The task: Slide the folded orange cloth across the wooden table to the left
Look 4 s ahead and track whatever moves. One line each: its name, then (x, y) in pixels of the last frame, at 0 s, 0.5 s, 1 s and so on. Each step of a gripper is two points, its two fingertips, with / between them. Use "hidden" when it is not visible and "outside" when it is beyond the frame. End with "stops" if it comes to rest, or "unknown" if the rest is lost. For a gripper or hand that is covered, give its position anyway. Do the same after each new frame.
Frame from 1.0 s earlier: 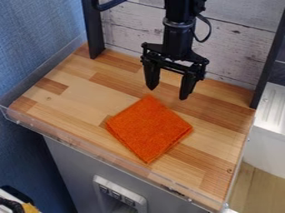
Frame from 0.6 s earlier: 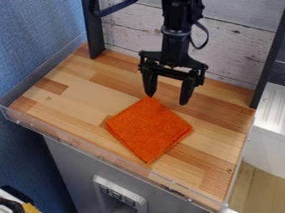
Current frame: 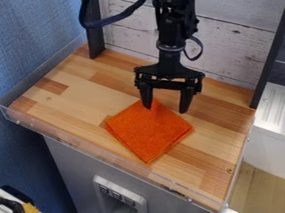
folded orange cloth: (149, 128) (149, 128) (149, 128) (149, 128) (149, 128) (149, 128) (145, 125) (126, 113) (103, 100)
black robot gripper: (148, 109)/(182, 113) (148, 115)/(181, 115) (146, 119)/(171, 118) (144, 122)/(162, 122) (150, 123)/(157, 123) (156, 124)/(160, 123) (154, 123)/(157, 123) (133, 113)/(136, 113) (110, 100)/(113, 101)

